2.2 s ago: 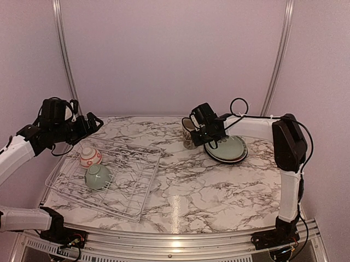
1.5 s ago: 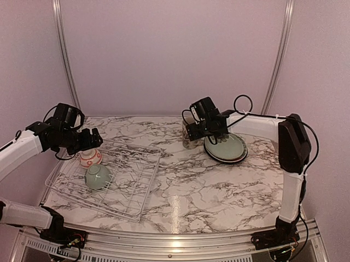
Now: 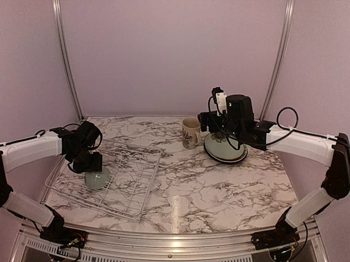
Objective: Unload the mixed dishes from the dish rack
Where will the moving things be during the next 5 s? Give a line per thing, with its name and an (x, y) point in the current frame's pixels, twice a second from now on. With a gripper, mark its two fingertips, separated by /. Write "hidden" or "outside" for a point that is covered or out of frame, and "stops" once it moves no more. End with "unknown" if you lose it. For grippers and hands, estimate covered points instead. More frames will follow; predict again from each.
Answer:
pale green bowl: (98, 177) (97, 172) (95, 159) (109, 138) (128, 126) (142, 127) (149, 127) (158, 129) hidden hidden hidden
robot's left gripper: (87, 170)/(101, 169) (87, 169)/(99, 168) (84, 158)/(96, 157) (88, 131)/(99, 128) (114, 121)/(121, 116) (129, 125)/(136, 119) (136, 126)/(142, 120) (128, 124)/(140, 115) (110, 123)/(127, 116) (107, 118)/(126, 111) (105, 119)/(125, 113)
robot's right gripper: (198, 117)/(219, 113) (197, 117)/(218, 113) (197, 120)/(217, 115) (184, 121)/(202, 119) (153, 128)/(161, 129) (148, 123)/(151, 125) (148, 123)/(148, 124) (151, 132)/(151, 132) (174, 136)/(175, 136) (202, 154)/(203, 153) (208, 175)/(208, 174)

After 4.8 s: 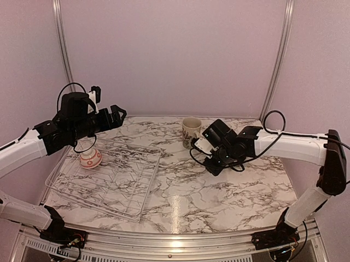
red and white patterned bowl: (91, 158) (91, 158) (91, 158) (91, 158) (91, 158) (91, 158) (91, 158) (91, 158) (92, 154) (98, 141) (115, 128)
robot's left gripper: (106, 119)/(126, 113) (105, 120)/(124, 114) (103, 119)/(123, 114) (101, 119)/(121, 113) (94, 128)/(115, 122) (75, 147)/(94, 141) (79, 155)/(96, 151) (83, 152)/(94, 150) (83, 152)/(93, 150) (85, 137)/(95, 133) (100, 125)/(105, 117)
robot's right gripper: (208, 166)/(208, 165) (208, 182)/(209, 181) (209, 186)/(213, 180) (202, 168)/(213, 156) (207, 136)/(222, 129) (211, 135)/(226, 128) (211, 135)/(227, 128) (211, 136)/(227, 128) (210, 136)/(226, 128) (204, 133)/(220, 127) (180, 127)/(193, 123)

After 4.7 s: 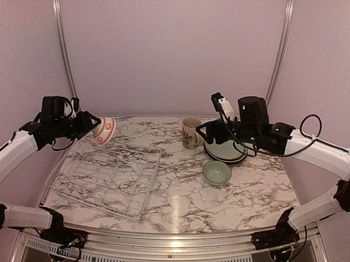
red and white patterned bowl: (105, 130) (122, 126) (137, 125) (145, 126) (148, 128) (155, 132) (183, 130) (214, 147) (217, 161) (218, 171) (218, 171)
robot's left gripper: (92, 127)/(100, 121) (109, 124)/(112, 116) (131, 127)/(133, 120) (136, 126)/(138, 119) (139, 128)/(140, 121) (130, 129)/(138, 117) (123, 130)/(135, 119) (125, 131)/(137, 121) (122, 129)/(133, 118) stops
robot's right gripper: (197, 129)/(211, 124) (156, 127)/(169, 122) (144, 128)/(152, 126) (144, 125)/(148, 125) (145, 129)/(145, 129) (151, 136)/(151, 135) (179, 139)/(180, 139) (208, 162)/(208, 161) (210, 173)/(210, 173) (210, 177)/(211, 177) (208, 178)/(214, 172)

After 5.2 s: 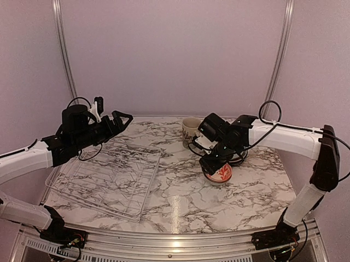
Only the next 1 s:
robot's left gripper: (118, 127)/(132, 117) (90, 95)/(107, 86) (47, 79)/(65, 68)
robot's right gripper: (204, 171)/(214, 163) (217, 120)/(238, 112) (254, 78)/(278, 79)

